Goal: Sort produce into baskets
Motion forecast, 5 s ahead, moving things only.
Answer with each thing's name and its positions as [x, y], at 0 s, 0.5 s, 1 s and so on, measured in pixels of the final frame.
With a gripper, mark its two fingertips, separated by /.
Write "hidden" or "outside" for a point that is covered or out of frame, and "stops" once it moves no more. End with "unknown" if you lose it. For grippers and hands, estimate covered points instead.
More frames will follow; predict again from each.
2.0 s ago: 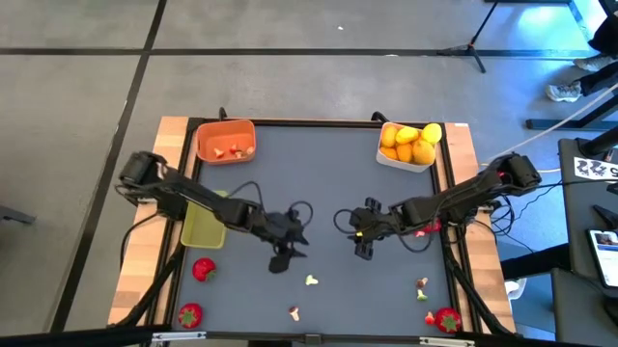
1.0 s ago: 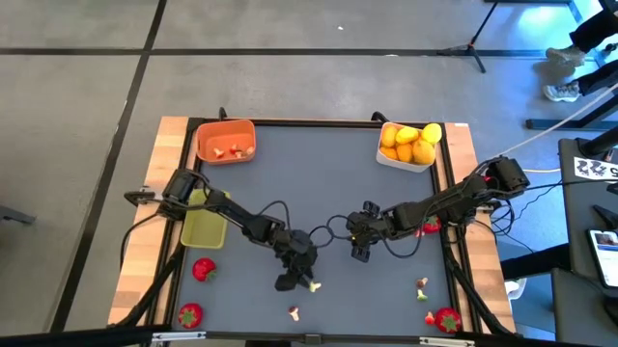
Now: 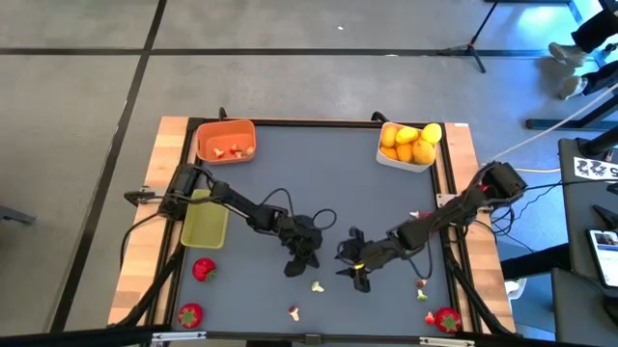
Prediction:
pale toy mushroom: [317, 286] [317, 286] [317, 286] [317, 285] [317, 283] [312, 273] [305, 250] [302, 246] [300, 246] [299, 245] [293, 232]
robot's left gripper: [318, 268]/[318, 268] [315, 281]/[315, 282] [320, 281]/[315, 291] [320, 282]/[314, 293] [319, 284]/[318, 287] [316, 276]/[316, 276] [309, 246]/[309, 248] [308, 235]/[306, 245] [305, 244]/[303, 253] [302, 245]/[301, 248] [298, 228]/[297, 231]
robot's right gripper: [336, 272]/[335, 259] [333, 279]/[333, 266] [336, 279]/[335, 266] [336, 279]/[336, 266] [336, 279]/[337, 266] [340, 276]/[340, 263] [337, 259]/[339, 247] [336, 251]/[336, 238] [332, 244]/[333, 231] [332, 243]/[333, 230] [328, 241]/[329, 227]

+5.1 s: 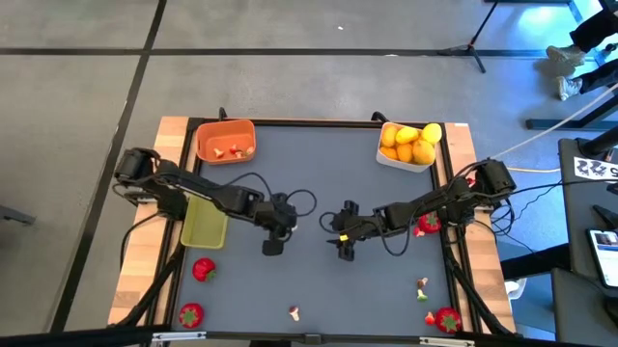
pale toy mushroom: [292, 228] [270, 213] [260, 193] [252, 175] [243, 156] [239, 147] [236, 141] stops
robot's left gripper: [292, 228]/[292, 232] [270, 216]/[270, 220] [260, 193]/[262, 196] [256, 184]/[257, 187] [244, 162]/[246, 164] [235, 149]/[238, 150] [226, 141]/[233, 144] [250, 160]/[256, 168] [280, 222]/[277, 233] [292, 273]/[287, 285] [296, 299]/[288, 311]
robot's right gripper: [327, 241]/[330, 225] [323, 240]/[328, 220] [324, 240]/[329, 220] [325, 240]/[330, 220] [326, 238]/[332, 218] [328, 238]/[334, 218] [328, 237]/[334, 218] [327, 244]/[331, 224] [335, 265]/[336, 245] [341, 285]/[341, 263] [341, 284]/[342, 263]

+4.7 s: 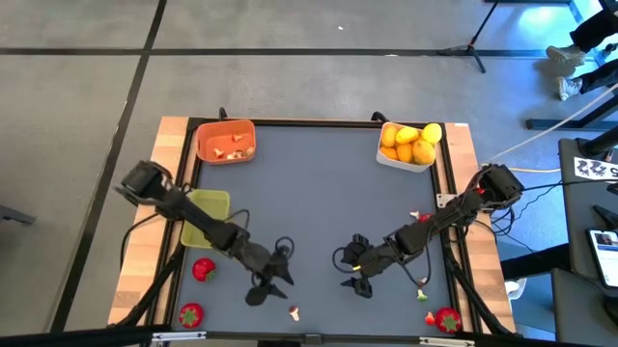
brown-capped toy mushroom: [295, 313] [295, 313] [302, 316] [309, 318] [313, 320] [313, 320] [313, 320] [313, 320] [314, 320] [316, 319] [318, 305]
robot's left gripper: [292, 286]/[286, 298] [299, 302]/[291, 314] [298, 307]/[294, 312] [300, 305]/[300, 305] [303, 296]/[302, 297] [310, 285]/[304, 297] [321, 303]/[313, 315] [316, 313]/[306, 322] [320, 317]/[309, 325] [318, 316]/[314, 319] [319, 307]/[318, 308]
robot's right gripper: [341, 285]/[342, 263] [341, 284]/[342, 263] [341, 279]/[343, 258] [344, 281]/[345, 259] [341, 296]/[339, 273] [342, 295]/[340, 272] [344, 299]/[342, 276] [344, 293]/[342, 270] [346, 290]/[345, 266] [347, 287]/[346, 263] [348, 283]/[349, 260]

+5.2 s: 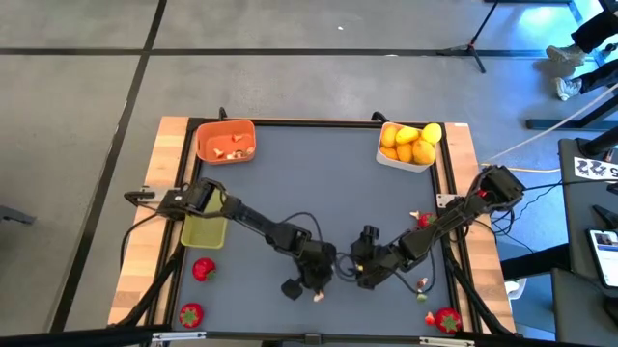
brown-capped toy mushroom: [319, 296] [313, 232] hidden hidden hidden hidden [246, 139] stops
robot's left gripper: [320, 290]/[319, 292] [313, 230]/[312, 231] [277, 167]/[277, 169] [240, 135]/[241, 136] [231, 134]/[236, 139] [262, 150]/[267, 158] [285, 169]/[288, 179] [292, 171]/[294, 181] [292, 171]/[294, 181] [292, 171]/[294, 181] [294, 182]/[296, 192]
robot's right gripper: [347, 269]/[350, 247] [342, 243]/[348, 223] [338, 233]/[347, 215] [332, 242]/[341, 226] [332, 241]/[341, 224] [360, 241]/[365, 227] [403, 242]/[406, 228] [411, 239]/[414, 226] [417, 242]/[417, 222] [418, 235]/[418, 226] [388, 234]/[388, 231]

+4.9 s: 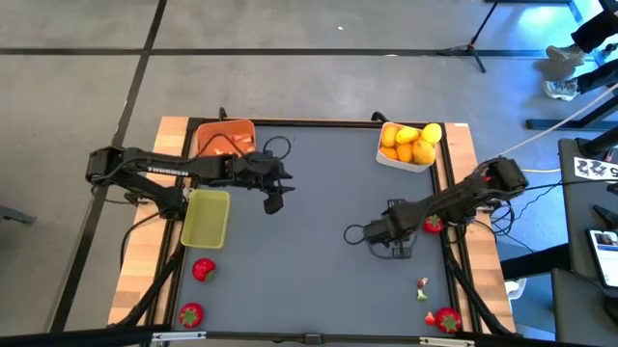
red-capped toy mushroom: hidden hidden hidden [326, 219] [323, 217] [309, 205] [276, 174] hidden hidden hidden hidden
robot's left gripper: [292, 178]/[294, 188] [310, 205]/[311, 214] [325, 218]/[324, 228] [330, 216]/[329, 226] [329, 221]/[329, 222] [320, 213]/[320, 214] [272, 172]/[273, 173] [241, 142]/[242, 143] [233, 141]/[234, 142] [228, 141]/[234, 146] [264, 148]/[270, 155]
robot's right gripper: [398, 233]/[398, 231] [347, 231]/[347, 228] [327, 223]/[327, 220] [326, 222]/[327, 219] [326, 223]/[327, 217] [344, 243]/[345, 229] [362, 241]/[366, 229] [358, 241]/[363, 229] [358, 238]/[362, 227] [358, 238]/[362, 226] [370, 232]/[375, 220]

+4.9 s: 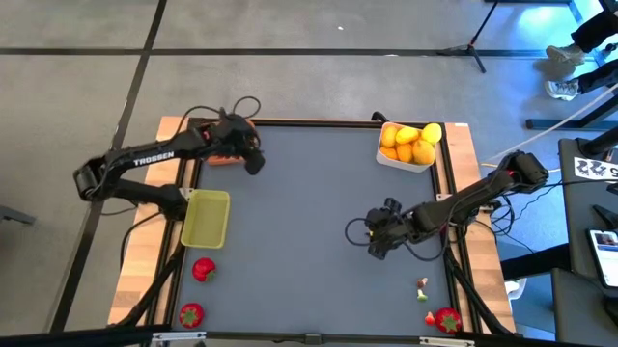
cream toy mushroom: hidden hidden [414, 214] hidden hidden hidden [363, 202] [344, 200] [337, 199] [336, 199] [331, 201]
robot's left gripper: [256, 146]/[262, 153] [285, 162]/[289, 171] [294, 181]/[296, 191] [297, 182]/[299, 192] [299, 180]/[301, 190] [299, 180]/[301, 190] [303, 190]/[305, 199] [327, 201]/[328, 211] [335, 198]/[336, 208] [335, 199]/[335, 203] [334, 202]/[335, 203]
robot's right gripper: [365, 235]/[369, 223] [391, 218]/[397, 206] [405, 217]/[412, 207] [414, 222]/[421, 213] [416, 222]/[420, 216] [407, 215]/[408, 215] [363, 208]/[363, 208] [348, 204]/[349, 204] [339, 204]/[339, 204] [337, 203]/[337, 203] [339, 216]/[340, 211]

